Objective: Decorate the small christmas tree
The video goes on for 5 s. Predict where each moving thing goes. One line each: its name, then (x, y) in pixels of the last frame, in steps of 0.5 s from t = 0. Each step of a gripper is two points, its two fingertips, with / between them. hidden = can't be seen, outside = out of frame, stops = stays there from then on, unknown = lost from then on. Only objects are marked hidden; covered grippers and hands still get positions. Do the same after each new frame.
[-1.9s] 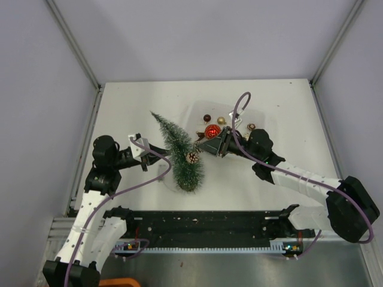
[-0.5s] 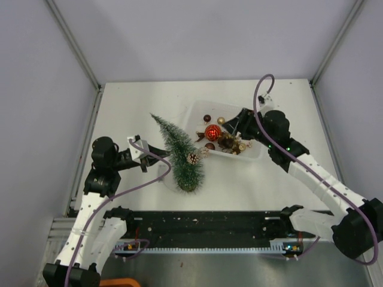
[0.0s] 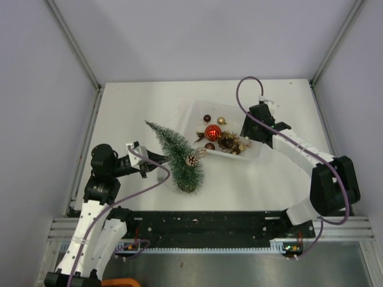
small green christmas tree: (179, 158) (177, 160) (176, 160) (176, 160) stops
frosted pine cone: (191, 161) (190, 161) (188, 161) (188, 160) (187, 160) (186, 159) (185, 152) (186, 152) (186, 151) stops
small gold glitter ornament: (200, 152) (198, 152) (196, 151) (196, 151) (195, 150) (194, 150) (183, 142) stops
frosted pine cone: hidden hidden hidden hidden (211, 179) (202, 174) (195, 167) (200, 166) (198, 168) (196, 171) (194, 173)
robot's right gripper: (245, 133)/(258, 136) (247, 125)/(258, 127) (251, 127)/(255, 127) (246, 126)/(251, 127) (222, 175)/(226, 174) (199, 175)/(203, 174) (192, 168)/(196, 167) (198, 167)/(202, 166) (193, 173)/(197, 172) (197, 169)/(201, 169) (193, 174)/(198, 174)

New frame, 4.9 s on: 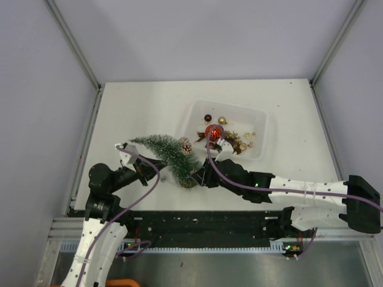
frosted pine cone: (194, 173) (199, 169) (199, 170) (194, 173) (199, 165) (200, 165) (197, 169) (190, 167) (192, 166) (200, 166) (193, 167)
robot's right gripper: (193, 175)/(198, 174) (200, 166)/(205, 166) (198, 170)/(203, 170) (192, 177)/(197, 177) (198, 165)/(203, 165) (200, 165)/(205, 165) (195, 169)/(200, 169) (189, 167)/(194, 166) (190, 166)/(196, 166) (200, 166)/(206, 166) (191, 166)/(196, 165)

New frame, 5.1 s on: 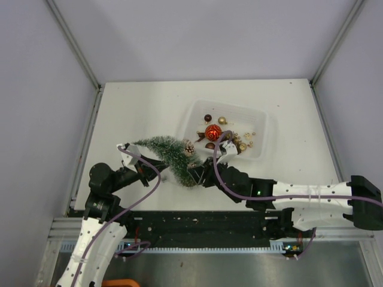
frosted pine cone: (191, 167) (195, 170) (198, 178) (196, 200) (194, 209) (191, 212) stops
brown ribbon and bauble with gold berries: (225, 141) (225, 141) (225, 141) (225, 141) (225, 141) (225, 141) (225, 141) (227, 138) (238, 119) (240, 103) (207, 107)
large red bauble: (213, 133) (213, 133) (213, 133) (213, 133) (213, 133) (213, 133) (213, 133) (214, 133) (218, 135) stops
robot's right gripper: (190, 168)/(195, 168) (193, 173)/(199, 172) (194, 173)/(201, 171) (187, 172)/(194, 170) (203, 172)/(211, 171) (236, 134)/(248, 137) (231, 137)/(241, 138) (236, 136)/(236, 136) (245, 110)/(245, 110) (252, 91)/(252, 91) (217, 95)/(217, 95)

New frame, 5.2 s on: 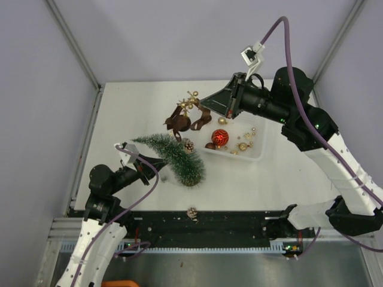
brown ribbon and bauble with gold berries: (186, 117) (169, 114) (169, 135) (170, 153) (171, 158) (171, 158) (171, 156) stops
robot's right gripper: (200, 102)/(200, 102) (178, 100)/(178, 100) (177, 129)/(177, 129) (174, 158)/(174, 158) (184, 169)/(184, 168) (181, 169)/(188, 166) (187, 148)/(194, 144) (236, 123)/(246, 125) (236, 138)/(244, 139) (237, 140)/(246, 141) (240, 146)/(246, 146)

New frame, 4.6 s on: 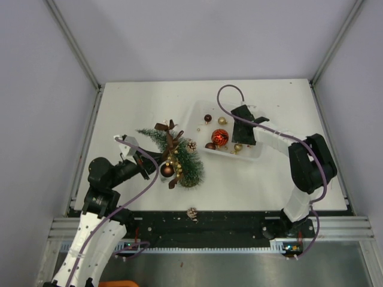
robot's right gripper: (238, 141)/(247, 142) (241, 146)/(244, 146) (243, 137)/(243, 137) (242, 135)/(242, 135) (237, 131)/(238, 132) (231, 129)/(243, 129) (219, 111)/(230, 113) (219, 118)/(228, 119) (220, 119)/(226, 119) (224, 106)/(231, 107) (215, 138)/(217, 140)

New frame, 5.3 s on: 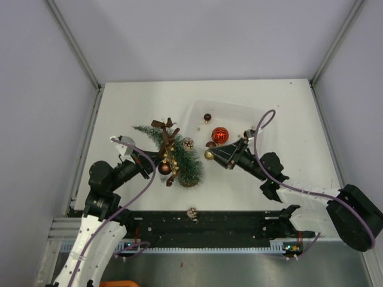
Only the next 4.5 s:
small gold bauble: (209, 155) (201, 158) (199, 157) (200, 154) (197, 150) (200, 154) (202, 159) (199, 161) (195, 162) (197, 168)
robot's right gripper: (209, 149)/(208, 152) (199, 155)/(198, 159) (198, 151)/(197, 155) (201, 147)/(200, 150) (196, 145)/(195, 149) (200, 150)/(200, 153) (201, 154)/(201, 157) (199, 155)/(199, 158) (195, 156)/(194, 158) (197, 162)/(197, 164)

